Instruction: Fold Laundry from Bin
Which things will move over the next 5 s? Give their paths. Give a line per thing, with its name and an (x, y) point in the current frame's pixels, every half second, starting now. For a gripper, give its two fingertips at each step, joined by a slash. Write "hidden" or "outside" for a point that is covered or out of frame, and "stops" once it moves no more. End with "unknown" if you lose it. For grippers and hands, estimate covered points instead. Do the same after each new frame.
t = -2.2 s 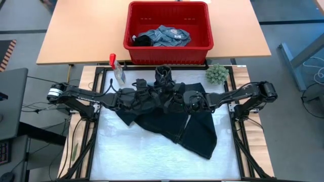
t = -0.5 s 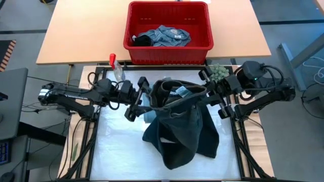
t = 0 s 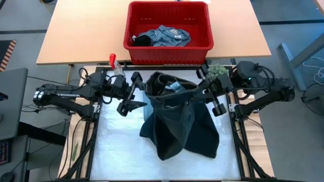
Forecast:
dark blue jeans: (178, 116) (177, 115) (176, 113) (166, 103) (149, 82) (147, 73) (145, 80) (152, 90) (163, 100) (164, 103) (165, 106)
robot's left gripper: (153, 90)/(147, 103) (160, 88)/(156, 102) (157, 88)/(157, 89) (137, 56)/(137, 57) (120, 26)/(120, 26) (112, 8)/(112, 8) (114, 21)/(114, 22) (148, 58)/(149, 59) (153, 82)/(152, 85) (164, 79)/(164, 92) (166, 85)/(166, 87)
robot's right gripper: (191, 96)/(191, 93) (187, 95)/(186, 93) (191, 98)/(187, 90) (223, 83)/(215, 66) (195, 90)/(191, 75) (174, 83)/(173, 68) (154, 84)/(154, 75) (162, 92)/(161, 88) (173, 77)/(173, 76) (166, 84)/(166, 83) (168, 88)/(167, 85)

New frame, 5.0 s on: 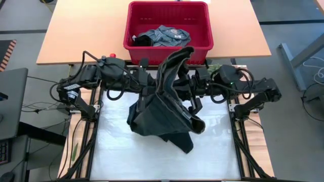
dark blue jeans: (165, 106) (159, 102) (155, 88) (156, 98) (155, 105) (155, 112) (155, 114) (157, 113) (167, 85) (167, 91) (165, 106)
robot's left gripper: (166, 85)/(166, 87) (147, 70)/(147, 71) (137, 55)/(137, 57) (137, 77)/(137, 78) (132, 96)/(131, 98) (130, 114)/(129, 115) (133, 123)/(132, 124) (136, 111)/(135, 112) (146, 53)/(147, 55) (147, 56)/(147, 58) (146, 90)/(146, 91)
robot's right gripper: (168, 88)/(167, 85) (192, 82)/(190, 69) (176, 96)/(175, 82) (174, 78)/(178, 66) (164, 90)/(166, 80) (158, 98)/(157, 87) (157, 107)/(155, 94) (160, 106)/(160, 105) (194, 37)/(195, 36) (190, 41)/(190, 40) (185, 90)/(185, 87)

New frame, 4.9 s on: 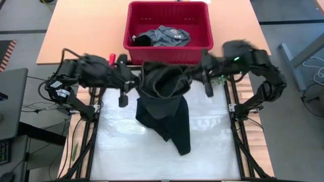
dark blue jeans: (165, 104) (167, 114) (166, 115) (166, 115) (166, 115) (166, 115) (167, 114) (169, 113) (171, 112) (178, 106) (185, 99)
robot's left gripper: (146, 82)/(146, 83) (151, 111)/(151, 112) (150, 116)/(150, 117) (150, 116)/(150, 117) (150, 116)/(150, 117) (151, 118)/(151, 119) (153, 119)/(153, 120) (154, 117)/(154, 119) (155, 103)/(157, 112) (146, 73)/(149, 86) (148, 88)/(148, 99)
robot's right gripper: (184, 79)/(184, 76) (187, 115)/(187, 113) (193, 128)/(192, 118) (182, 122)/(182, 110) (179, 124)/(180, 113) (179, 118)/(181, 107) (177, 119)/(178, 108) (177, 120)/(177, 119) (189, 100)/(189, 99) (210, 75)/(210, 73) (221, 79)/(220, 77)

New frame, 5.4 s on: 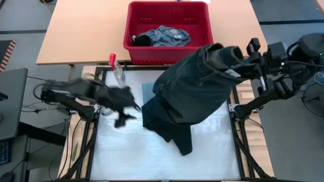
dark blue jeans: (190, 94) (187, 97) (186, 97) (187, 96) (188, 95) (187, 95) (186, 96) (186, 95) (188, 85) (194, 74) (199, 70)
robot's left gripper: (137, 107)/(136, 117) (153, 101)/(153, 110) (153, 101)/(154, 108) (150, 99)/(150, 99) (148, 101)/(148, 101) (166, 111)/(165, 117) (165, 103)/(163, 111) (159, 109)/(158, 110) (143, 87)/(143, 87) (128, 70)/(128, 70) (150, 107)/(151, 111)
robot's right gripper: (232, 67)/(232, 66) (222, 73)/(222, 72) (221, 74)/(221, 72) (222, 73)/(221, 72) (228, 69)/(228, 68) (227, 70)/(227, 69) (225, 73)/(225, 72) (223, 73)/(223, 72) (226, 57)/(226, 56) (244, 27)/(245, 25) (244, 23)/(245, 22)

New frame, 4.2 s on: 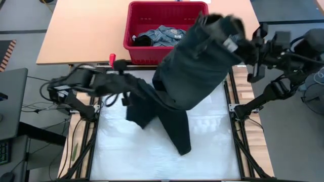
dark blue jeans: (189, 78) (197, 71) (199, 72) (200, 75) (202, 78) (202, 80) (201, 79) (202, 74) (202, 65) (204, 59) (209, 61)
robot's left gripper: (139, 79)/(139, 79) (142, 93)/(142, 93) (151, 111)/(150, 119) (141, 103)/(142, 116) (152, 110)/(153, 123) (171, 95)/(173, 106) (182, 84)/(184, 93) (184, 78)/(184, 83) (162, 58)/(162, 58) (141, 65)/(141, 65) (128, 77)/(128, 77)
robot's right gripper: (234, 42)/(234, 41) (242, 25)/(243, 24) (245, 22)/(246, 21) (244, 23)/(244, 21) (245, 32)/(245, 31) (238, 47)/(238, 45) (239, 45)/(239, 43) (245, 39)/(245, 37) (290, 17)/(290, 15) (317, 6)/(318, 4) outside

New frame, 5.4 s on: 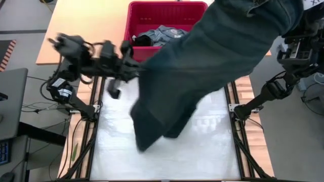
dark blue jeans: (207, 62) (209, 63) (213, 66) (213, 73) (210, 83) (205, 87) (216, 81) (207, 84) (213, 78) (213, 76) (217, 74)
robot's left gripper: (147, 68)/(147, 68) (157, 75)/(157, 75) (154, 82)/(154, 90) (156, 44)/(159, 50) (181, 60)/(182, 65) (202, 91)/(200, 98) (199, 114)/(196, 118) (179, 139)/(178, 139) (191, 124)/(191, 124) (185, 99)/(185, 99) (164, 70)/(164, 70)
robot's right gripper: outside outside outside (269, 22)/(269, 20) (263, 48)/(262, 46) (253, 32)/(253, 30) outside outside outside outside outside

